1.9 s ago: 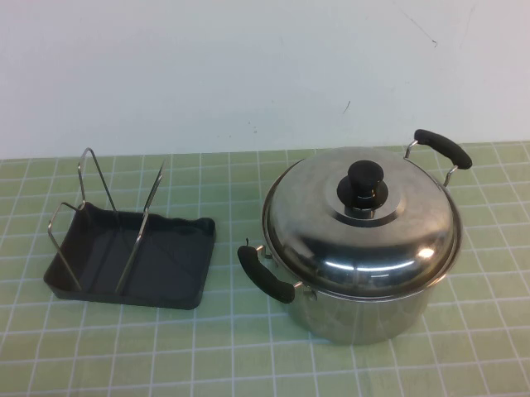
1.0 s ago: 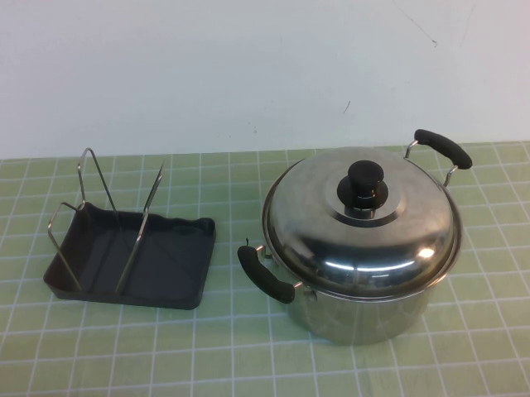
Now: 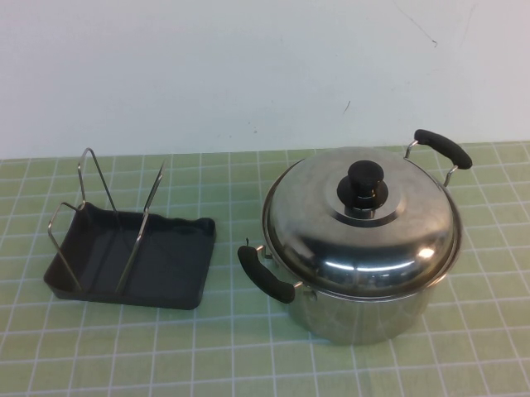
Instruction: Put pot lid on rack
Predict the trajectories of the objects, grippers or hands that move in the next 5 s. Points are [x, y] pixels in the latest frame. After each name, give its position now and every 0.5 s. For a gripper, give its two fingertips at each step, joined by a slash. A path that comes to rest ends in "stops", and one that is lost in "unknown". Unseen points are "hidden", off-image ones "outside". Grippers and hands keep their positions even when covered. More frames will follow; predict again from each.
steel pot lid with black knob: [362, 220] [362, 220] [362, 220] [362, 220] [362, 220] [362, 220] [366, 218] [303, 176] [220, 177] [153, 224] [86, 271]
robot's left gripper: outside outside outside outside outside outside outside outside [22, 352]/outside [42, 359]/[23, 346] [32, 354]/[24, 350]
robot's right gripper: outside outside outside [479, 124]/[479, 124] [359, 145]/[364, 139] [335, 176]/[377, 138] [346, 182]/[365, 164] [333, 87]/[358, 60] [167, 164]/[190, 130] [49, 271]/[72, 225] [19, 277]/[47, 211]

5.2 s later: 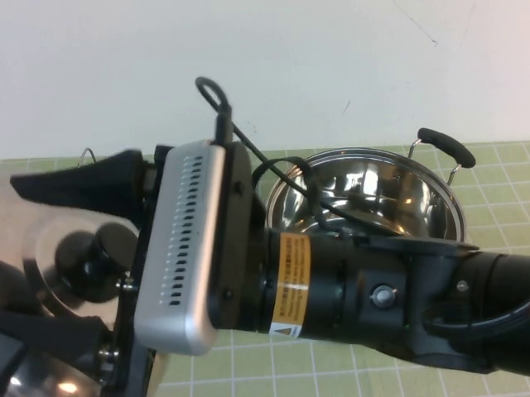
steel pot lid with black knob: [60, 289] [53, 196] [102, 181] [123, 190] [118, 197] [113, 198] stops
robot's left gripper: [18, 329]/[17, 328] [60, 191]/[69, 191] [132, 181]/[140, 181] [149, 191]/[157, 191] [106, 150]/[147, 157] [27, 70]/[36, 73] outside [92, 199]/[93, 199] outside outside outside
robot's right gripper: outside/[30, 194] [184, 93]/[213, 31] [331, 100]/[331, 99] [342, 117]/[342, 117] [342, 117]/[342, 116] [467, 93]/[467, 93] outside outside outside outside outside

